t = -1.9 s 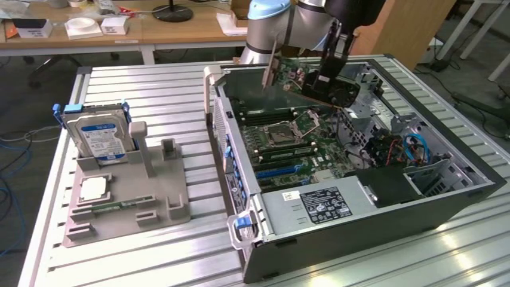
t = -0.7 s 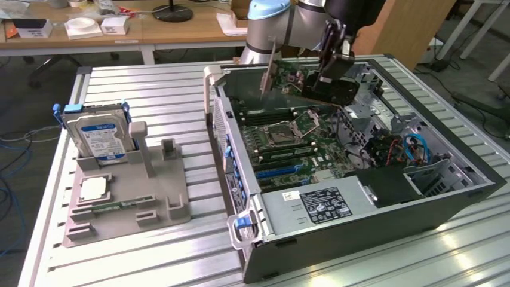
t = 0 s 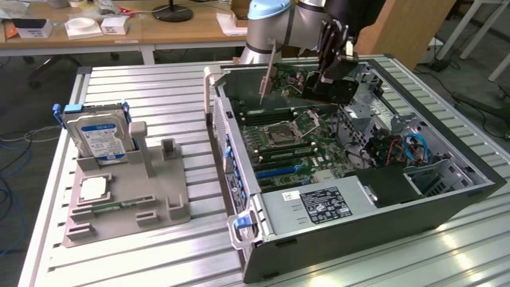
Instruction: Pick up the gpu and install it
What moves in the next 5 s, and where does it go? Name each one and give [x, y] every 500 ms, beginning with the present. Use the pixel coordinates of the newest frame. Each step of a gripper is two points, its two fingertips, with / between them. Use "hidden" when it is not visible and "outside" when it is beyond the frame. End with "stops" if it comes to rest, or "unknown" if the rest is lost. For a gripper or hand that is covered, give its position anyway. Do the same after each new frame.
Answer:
graphics card: [308, 82] [308, 84] [308, 86] [308, 88] [306, 91] [305, 94] [303, 98] [301, 101] [299, 104] [298, 108] [296, 110]
gripper: [317, 87]/[318, 93] [316, 88]/[318, 94] [317, 90]/[319, 96] [317, 91]/[320, 97] [316, 93]/[319, 99] [314, 95]/[318, 102] [312, 99]/[316, 105] [310, 101]/[314, 107] [309, 105]/[313, 111] [307, 108]/[311, 114] [304, 111]/[307, 117]

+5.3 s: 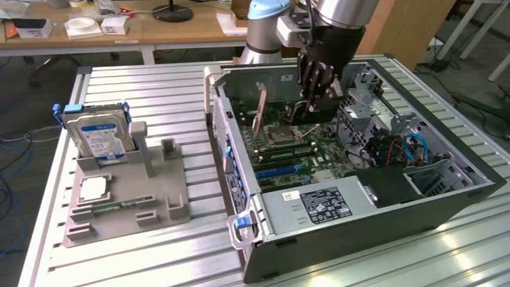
graphics card: [295, 112] [294, 116] [292, 120] [291, 124] [290, 127] [289, 129] [288, 132] [288, 136] [287, 139] [286, 142] [285, 144]
gripper: [303, 113]/[306, 120] [301, 117]/[305, 124] [301, 121]/[304, 127] [300, 123]/[304, 129] [298, 124]/[302, 131] [296, 126]/[299, 132] [295, 131]/[298, 138] [295, 135]/[298, 141] [294, 138]/[298, 145] [294, 141]/[297, 148] [293, 145]/[296, 151]

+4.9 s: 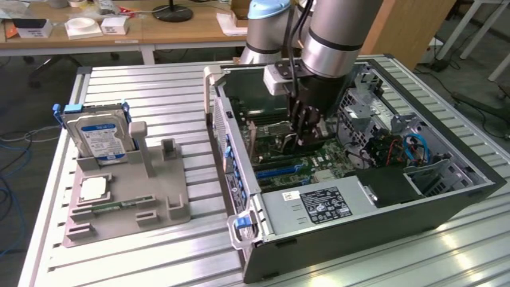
graphics card: [285, 143] [285, 146] [284, 148] [284, 151] [283, 153] [282, 155] [282, 156] stops
gripper: [293, 144]/[296, 151] [292, 147]/[295, 154] [291, 150]/[294, 156] [290, 152]/[293, 158] [289, 154]/[292, 160] [288, 155]/[291, 162] [287, 157]/[290, 164] [286, 159]/[289, 165] stops

